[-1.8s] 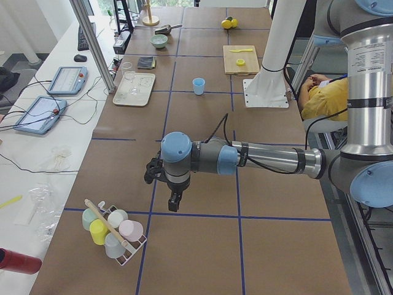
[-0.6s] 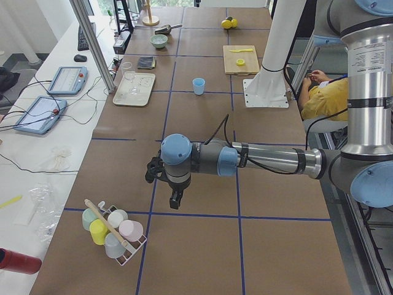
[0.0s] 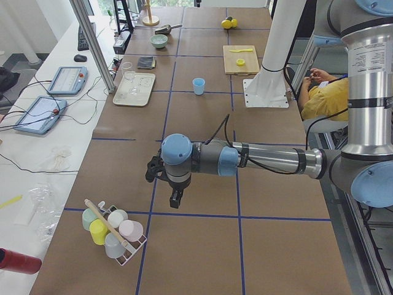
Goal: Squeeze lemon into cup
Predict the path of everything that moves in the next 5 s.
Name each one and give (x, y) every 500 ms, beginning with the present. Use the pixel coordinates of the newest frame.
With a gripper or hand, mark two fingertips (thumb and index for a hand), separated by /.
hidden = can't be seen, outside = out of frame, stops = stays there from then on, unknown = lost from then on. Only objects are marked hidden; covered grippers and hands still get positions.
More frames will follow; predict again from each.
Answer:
hand on the right: (313, 75)/(310, 71) (319, 68)/(319, 64) (325, 61)/(328, 58) (320, 68)/(321, 64) (315, 74)/(314, 71) (313, 76)/(311, 73) (314, 74)/(312, 70) (314, 73)/(314, 68) (312, 74)/(312, 69) (309, 75)/(308, 72) (311, 75)/(309, 72)
robot's right gripper: (200, 8)/(202, 4) (201, 8)/(202, 4) (202, 9)/(203, 5) (207, 13)/(207, 10) (214, 26)/(214, 22) (227, 43)/(225, 37) (236, 53)/(235, 48) (238, 60)/(238, 53) (241, 63)/(240, 56) stops

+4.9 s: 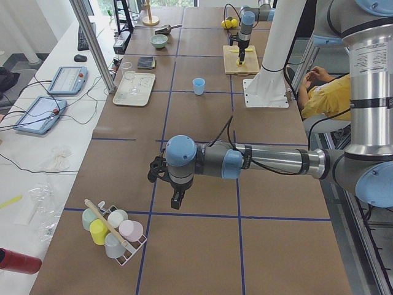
yellow lemon slice: (240, 61) (240, 61) (240, 61) (240, 61) (240, 61) (240, 61) (239, 60) (237, 58) (228, 60) (216, 64) (204, 67)
robot's left gripper: (178, 204)/(186, 183) (178, 205)/(186, 184) (179, 205)/(187, 184) (181, 206)/(188, 185) (182, 206)/(189, 185) (183, 207)/(190, 185) (184, 207)/(191, 185) (184, 207)/(191, 185) stops
robot's right gripper: (241, 65)/(241, 58) (241, 65)/(241, 59) (241, 65)/(241, 59) (242, 65)/(241, 60) (242, 63)/(241, 59) (241, 62)/(241, 59) (241, 61)/(241, 58) (239, 58)/(239, 55) (233, 56)/(233, 53) (222, 60)/(223, 58) (206, 66)/(207, 63)

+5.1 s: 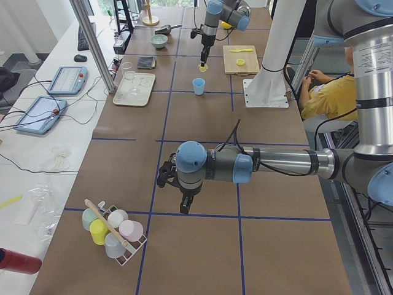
yellow lemon slice: (203, 68) (201, 72) (200, 77) (199, 80) hidden hidden hidden hidden hidden hidden hidden
metal muddler with black tip: hidden hidden hidden hidden hidden (194, 160) (194, 160) (194, 160) (194, 159) (194, 148) (193, 110)
robot's left gripper: (186, 209)/(194, 187) (186, 208)/(193, 187) (186, 207)/(193, 186) (187, 207)/(195, 185) (181, 197)/(188, 177) (181, 175)/(188, 158) (180, 165)/(185, 150) (182, 167)/(186, 154) (184, 163)/(186, 157) (182, 151)/(183, 147) (180, 106)/(181, 101)
robot's right gripper: (204, 67)/(206, 64) (197, 76)/(199, 73) (199, 80)/(201, 76) (200, 81)/(203, 76) (201, 67)/(204, 61) (198, 43)/(198, 38) (198, 31)/(196, 26) stops

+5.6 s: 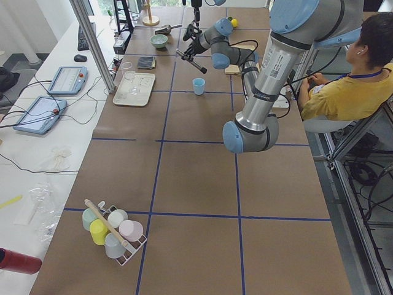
metal muddler with black tip: (192, 61) (185, 49) (187, 54) (191, 62) (195, 69) (195, 66) (196, 63) (193, 66) (187, 74) (182, 87) (181, 115)
robot's left gripper: (182, 60)/(184, 56) (177, 43)/(179, 39) (183, 49)/(185, 45) (187, 59)/(189, 56) (189, 66)/(191, 64) (189, 72)/(191, 69) (190, 66)/(192, 63) (192, 50)/(195, 48) (185, 56)/(188, 54) (172, 80)/(175, 78) (166, 114)/(169, 111)

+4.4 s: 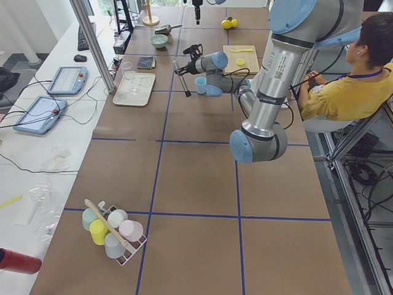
metal muddler with black tip: (182, 79) (181, 108) (180, 136) (183, 148) (187, 156) (191, 155) (194, 154) (196, 154) (196, 154) (196, 154) hidden
robot's left gripper: (176, 73)/(179, 71) (165, 104)/(168, 102) (169, 137)/(172, 134) (174, 156)/(175, 152) (175, 160)/(176, 156) (181, 160)/(181, 156) (184, 158)/(185, 154) (187, 157)/(187, 153) (187, 157)/(188, 153) (186, 156)/(189, 144) (171, 152)/(176, 137)

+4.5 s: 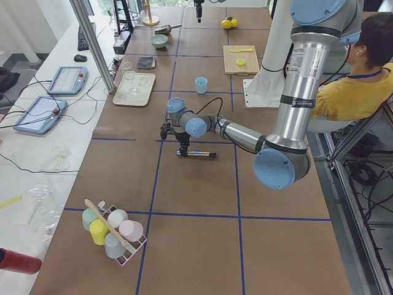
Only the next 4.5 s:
hand on the right: outside outside outside (313, 74)/(310, 71) (322, 61)/(325, 55) (336, 58)/(337, 52) (340, 59)/(340, 53) (329, 65)/(328, 61) (318, 72)/(316, 68) (310, 77)/(308, 74)
robot's left gripper: (186, 156)/(189, 144) (171, 153)/(176, 137) (161, 183)/(172, 166) (171, 213)/(181, 192) (188, 221)/(194, 198) (184, 219)/(192, 197) (179, 219)/(184, 197) (173, 214)/(179, 193) (177, 217)/(182, 195) (178, 214)/(182, 192)
robot's right gripper: (200, 23)/(199, 19) (196, 20)/(196, 15) (194, 14)/(194, 9) (197, 9)/(197, 5) stops

